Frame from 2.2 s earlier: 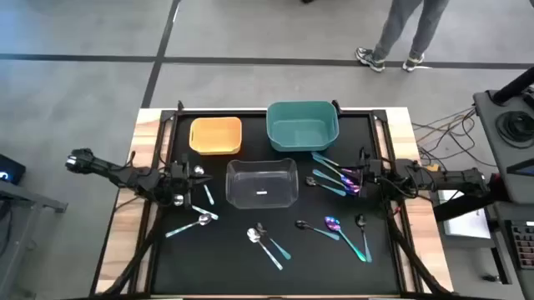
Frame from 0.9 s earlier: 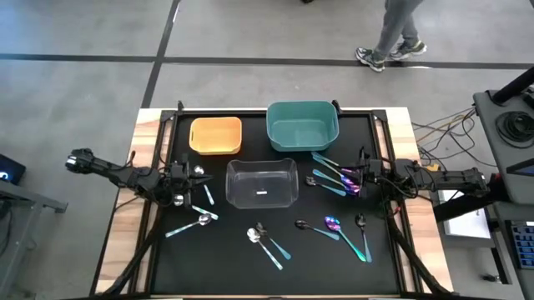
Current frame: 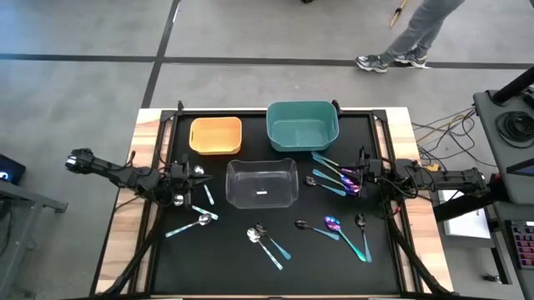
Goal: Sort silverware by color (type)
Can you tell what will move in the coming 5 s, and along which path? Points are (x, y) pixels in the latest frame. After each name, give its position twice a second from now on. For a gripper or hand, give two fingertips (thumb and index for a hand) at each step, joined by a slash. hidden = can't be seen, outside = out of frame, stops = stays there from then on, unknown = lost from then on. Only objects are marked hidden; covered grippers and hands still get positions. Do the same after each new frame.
robot's left gripper: (213, 178)/(213, 178) (213, 178)/(213, 178) (213, 178)/(213, 178) (213, 177)/(213, 177) (200, 163)/(200, 163) (196, 154)/(196, 154) (211, 147)/(211, 147) (218, 154)/(218, 154) stops
robot's right gripper: (334, 173)/(334, 171) (335, 170)/(335, 167) (334, 169)/(334, 168) (333, 165)/(333, 163) (325, 163)/(325, 161) (315, 168)/(315, 166) (317, 179)/(318, 177) (339, 205)/(341, 204) (348, 226)/(350, 224) (347, 228)/(349, 227) (343, 229)/(345, 228)

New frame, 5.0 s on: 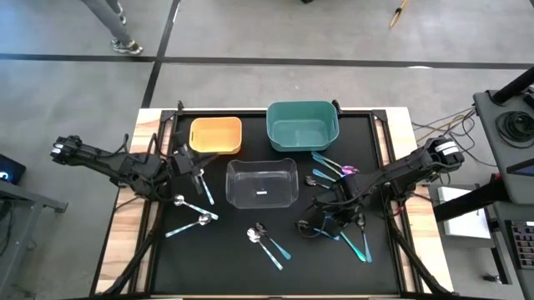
robot's left gripper: (218, 154)/(218, 154) (219, 154)/(219, 154) (219, 154)/(219, 154) (219, 154)/(219, 154) (219, 154)/(219, 154) (219, 154)/(219, 154) (219, 154)/(219, 154) (219, 153)/(219, 153) (219, 154)/(219, 154) (222, 168)/(222, 168) (221, 186)/(221, 186)
robot's right gripper: (343, 229)/(345, 228) (330, 230)/(332, 229) (321, 231)/(323, 228) (319, 227)/(328, 220) (319, 227)/(327, 221) (311, 226)/(319, 219) (300, 223)/(307, 215) (289, 234)/(296, 225) (268, 252)/(274, 241) (270, 260)/(275, 247) (263, 267)/(269, 254)

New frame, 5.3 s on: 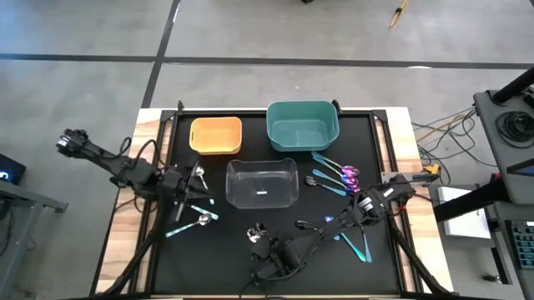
silver spoon: (263, 247) (263, 247) (263, 247) (262, 249) (261, 250) (260, 255) (258, 260) (258, 251) (260, 225) (262, 199) (269, 156)
robot's left gripper: (216, 197)/(216, 197) (213, 204)/(213, 204) (213, 204)/(213, 204) (213, 204)/(213, 204) (213, 204)/(213, 204) (213, 204)/(213, 204) (213, 204)/(213, 204) (213, 205)/(213, 205) (213, 205)/(213, 205) (212, 205)/(212, 205) (215, 178)/(215, 178)
robot's right gripper: (262, 265)/(269, 253) (261, 261)/(269, 250) (263, 259)/(271, 248) (265, 257)/(270, 250) (268, 254)/(268, 253) (267, 257)/(267, 257) (265, 263)/(265, 263) (264, 262)/(264, 262) (270, 249)/(270, 249) (272, 202)/(272, 202) (278, 153)/(278, 153)

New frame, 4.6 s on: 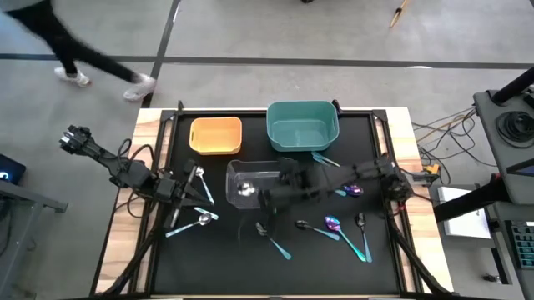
silver spoon: (262, 194) (270, 146) (284, 108) (298, 85) (294, 95) (294, 108) (299, 108) (300, 108) (298, 109) stops
operator's hand: outside outside (378, 293)/(389, 288) (391, 287)/(395, 270) (386, 285)/(392, 268) outside outside (368, 298)/(374, 292) (362, 298)/(365, 289) (358, 297)/(360, 287) (358, 298)/(360, 288)
robot's left gripper: (213, 204)/(213, 204) (215, 173)/(215, 173) (221, 154)/(221, 154) (222, 148)/(222, 148) (220, 145)/(220, 145) stops
robot's right gripper: (272, 191)/(272, 191) (279, 145)/(280, 145) (294, 108)/(294, 108) (304, 88)/(304, 88) (298, 96)/(298, 96) (298, 114)/(298, 114) (305, 106)/(305, 106) (304, 110)/(304, 110) stops

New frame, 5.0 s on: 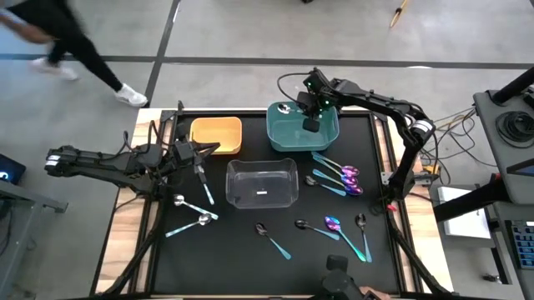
silver spoon: (298, 112) (298, 112) (301, 119) (301, 121) (301, 121) (299, 123) (294, 127) stops
operator's hand: (358, 298)/(360, 288) (358, 298)/(360, 289) (357, 298)/(361, 293) (357, 298)/(361, 293) (357, 298)/(361, 294) (352, 298)/(356, 294) (340, 298)/(344, 293) (335, 298)/(337, 291) stops
robot's right gripper: (302, 114)/(302, 113) (302, 115)/(302, 114) (305, 121)/(305, 121) (306, 123)/(306, 123) (306, 123)/(306, 123) (306, 124)/(306, 124) (299, 129)/(299, 129) stops

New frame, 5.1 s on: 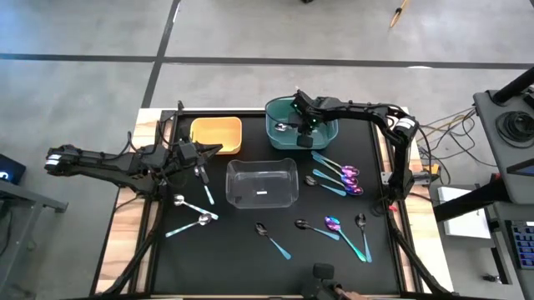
robot's left gripper: (223, 145)/(223, 145) (223, 145)/(223, 145) (223, 145)/(223, 145) (223, 146)/(223, 146) (224, 151)/(224, 151) (235, 167)/(235, 167) (242, 186)/(242, 186) (245, 193)/(245, 193) stops
robot's right gripper: (298, 130)/(299, 130) (298, 131)/(299, 129) (298, 131)/(299, 129) (296, 120)/(297, 119) (288, 131)/(288, 128) (297, 163)/(297, 161) (318, 191)/(318, 189) (331, 190)/(332, 189) (332, 182)/(332, 181) (328, 183)/(329, 177) (328, 180)/(330, 173)

